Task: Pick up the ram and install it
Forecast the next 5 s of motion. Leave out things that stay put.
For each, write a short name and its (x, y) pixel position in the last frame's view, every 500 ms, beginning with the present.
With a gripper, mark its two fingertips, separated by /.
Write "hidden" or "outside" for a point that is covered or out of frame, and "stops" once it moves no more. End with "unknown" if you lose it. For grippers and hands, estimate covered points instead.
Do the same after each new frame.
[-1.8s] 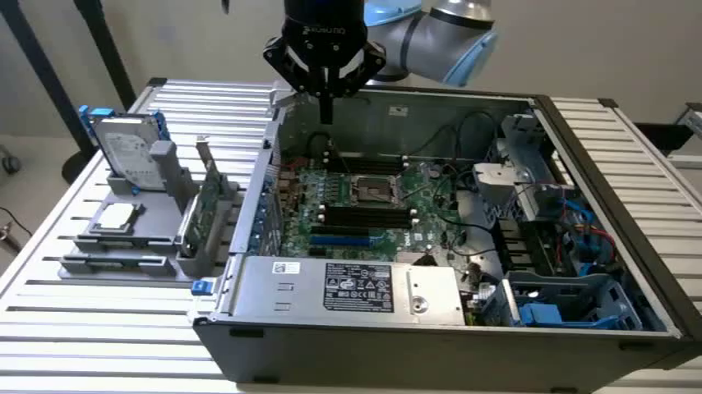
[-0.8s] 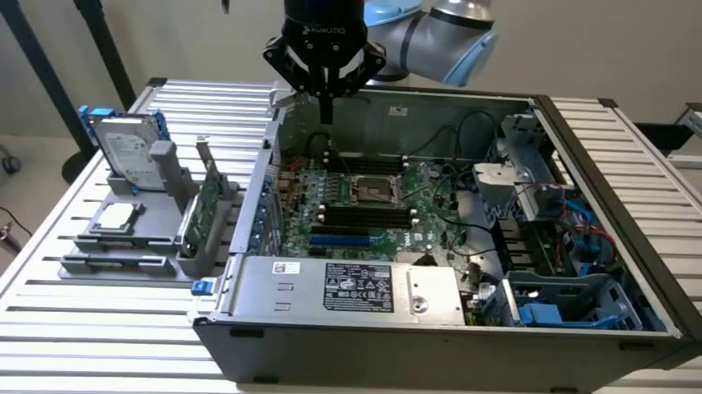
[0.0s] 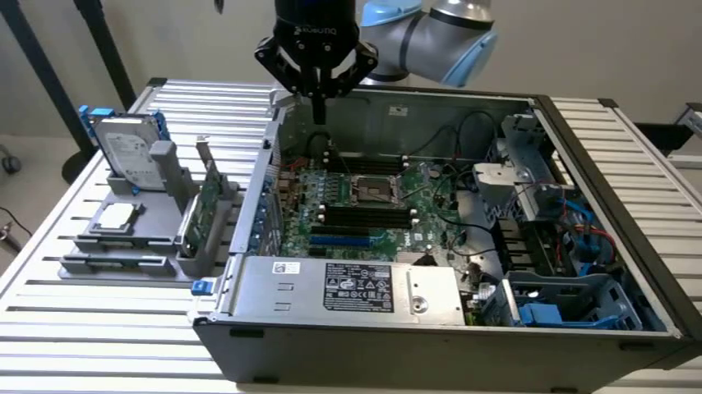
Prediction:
gripper: (318, 120)/(318, 120) (300, 122)/(300, 122) (281, 124)/(281, 124) (262, 125)/(261, 125) (242, 127)/(242, 127) (222, 128)/(222, 128) (202, 130)/(202, 130) (182, 132)/(182, 132) (162, 134)/(161, 134) (142, 136)/(141, 136) (121, 137)/(121, 137)

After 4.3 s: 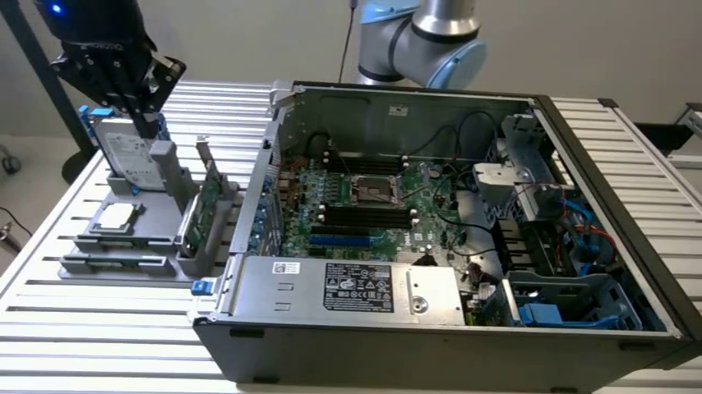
gripper: (150, 135)/(149, 135) (130, 137)/(129, 137) (109, 139)/(109, 138) (90, 140)/(89, 140) (71, 142)/(70, 142) (62, 146)/(62, 146) (59, 150)/(58, 150) (59, 154)/(59, 154) (63, 157)/(63, 157) (67, 161)/(66, 161) (68, 167)/(68, 167)

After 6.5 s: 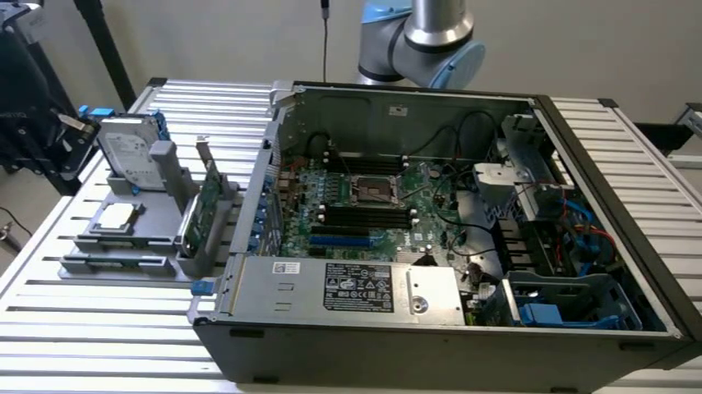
gripper: (70, 191)/(70, 191) (70, 191)/(70, 191) (70, 191)/(70, 191) (70, 191)/(70, 191) (71, 193)/(71, 193) (72, 195)/(71, 195) (73, 197)/(72, 198) (73, 200)/(73, 200) (74, 202)/(74, 202) stops

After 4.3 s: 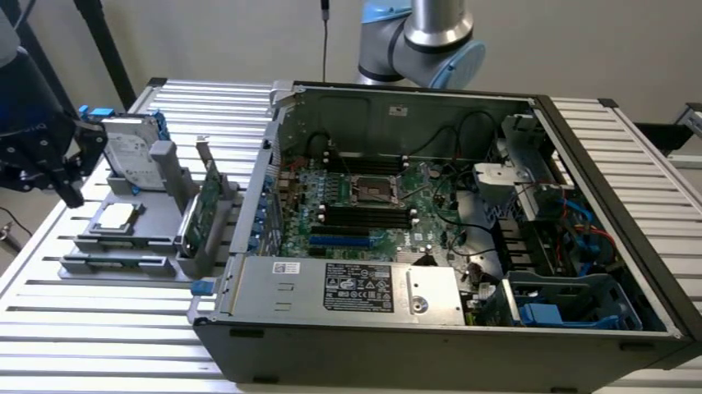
gripper: (75, 203)/(74, 203) (75, 205)/(75, 206) (76, 207)/(75, 207) (77, 209)/(76, 209) (77, 211)/(76, 211) (77, 212)/(77, 212) (78, 213)/(77, 213) stops

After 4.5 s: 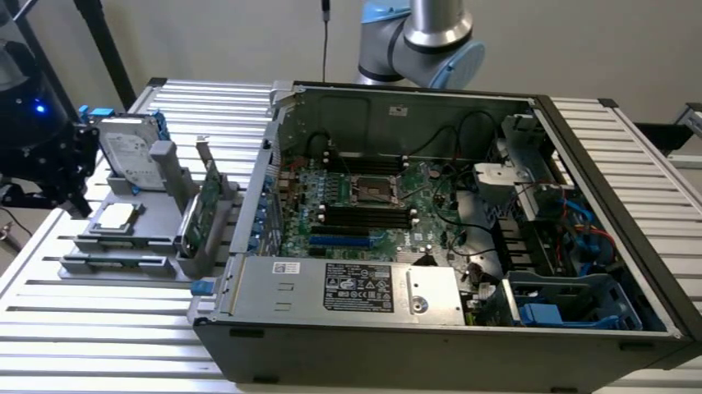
gripper: (80, 215)/(79, 215) (82, 216)/(81, 216) (85, 217)/(84, 217) (89, 218)/(88, 219) (89, 218)/(89, 218) (87, 218)/(87, 219) (91, 218)/(87, 224) (96, 216)/(87, 233) stops

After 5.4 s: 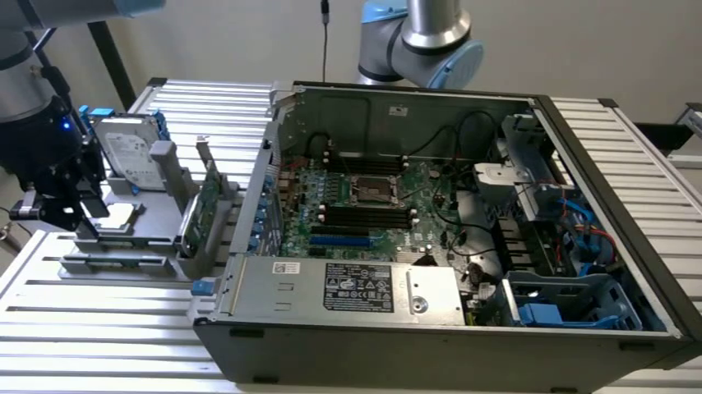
gripper: (99, 218)/(89, 238) (101, 220)/(89, 240) (101, 221)/(89, 241) (102, 223)/(89, 243) (104, 227)/(90, 247) (106, 234)/(92, 254) (107, 241)/(94, 261) (110, 245)/(96, 266) (113, 248)/(100, 268) (116, 252)/(104, 272) (118, 253)/(105, 273)

